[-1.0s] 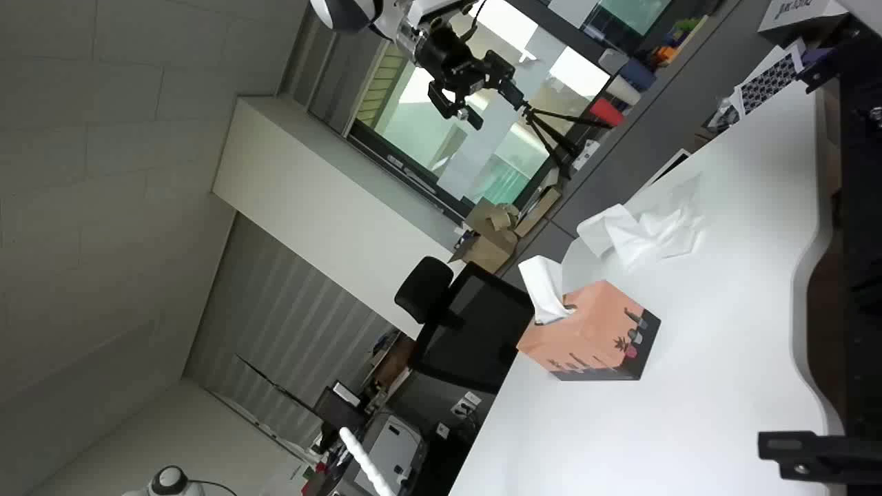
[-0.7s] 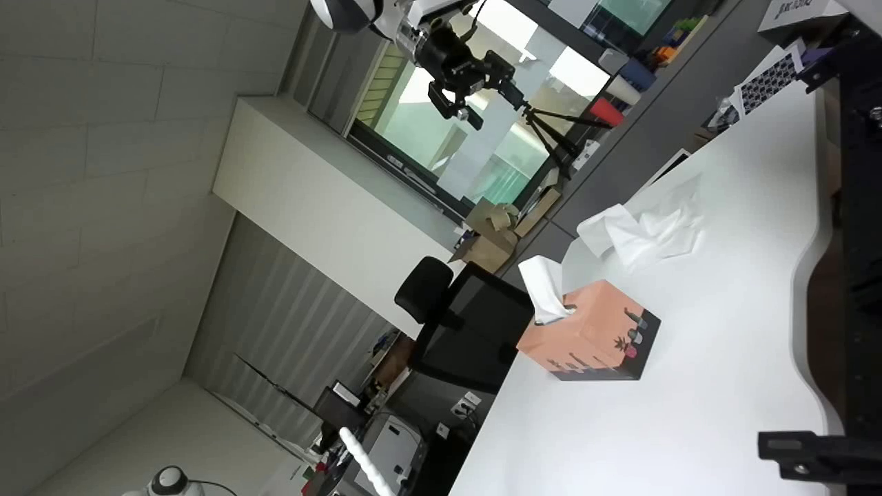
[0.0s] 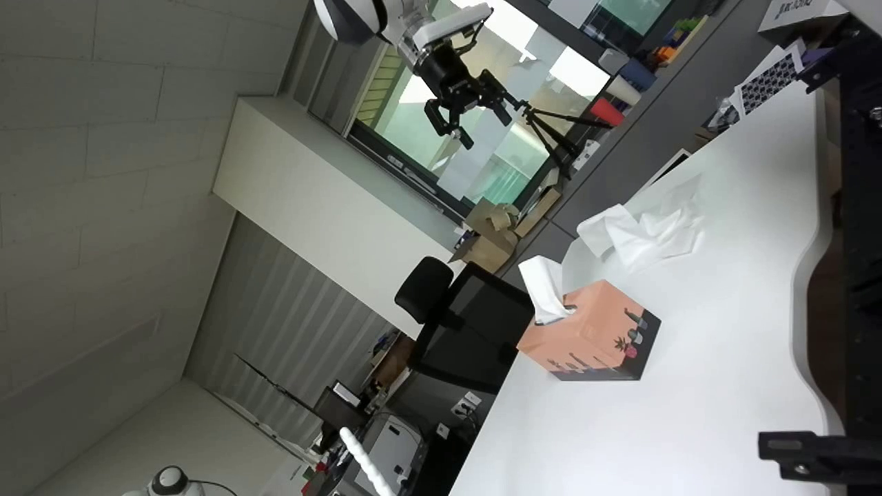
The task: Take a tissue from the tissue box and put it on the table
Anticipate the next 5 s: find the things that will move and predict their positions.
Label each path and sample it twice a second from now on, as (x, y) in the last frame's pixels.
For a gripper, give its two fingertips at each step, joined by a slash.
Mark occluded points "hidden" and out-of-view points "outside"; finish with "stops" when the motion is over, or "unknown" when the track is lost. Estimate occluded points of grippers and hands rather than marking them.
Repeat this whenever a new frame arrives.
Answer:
white tissue: (544, 289) (544, 289) (544, 289) (544, 289) (544, 289) (544, 289) (547, 289) (533, 274) (526, 246) (552, 200) (603, 197)
black robot gripper: (469, 145)/(507, 121) (466, 199)/(502, 179) (485, 234)/(521, 218) (504, 254)/(541, 243) (508, 269)/(545, 258) (519, 278)/(539, 268) (527, 272)/(533, 269) (505, 248)/(510, 245) (493, 216)/(497, 213) (525, 179)/(529, 175) (584, 173)/(586, 169)

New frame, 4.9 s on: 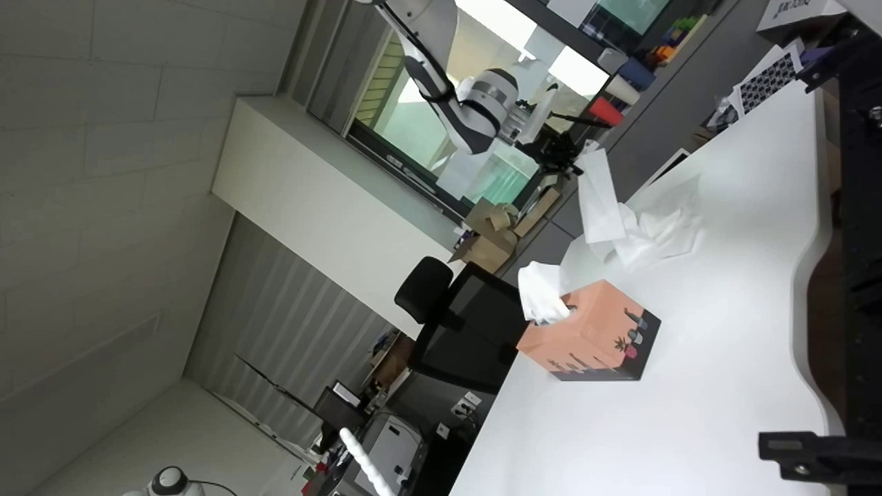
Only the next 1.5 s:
white tissue: (598, 197) (631, 201) (628, 214) (626, 216)
black robot gripper: (577, 174)/(580, 169) (621, 170)/(623, 166) (620, 185)/(623, 180) (598, 201)/(607, 190)

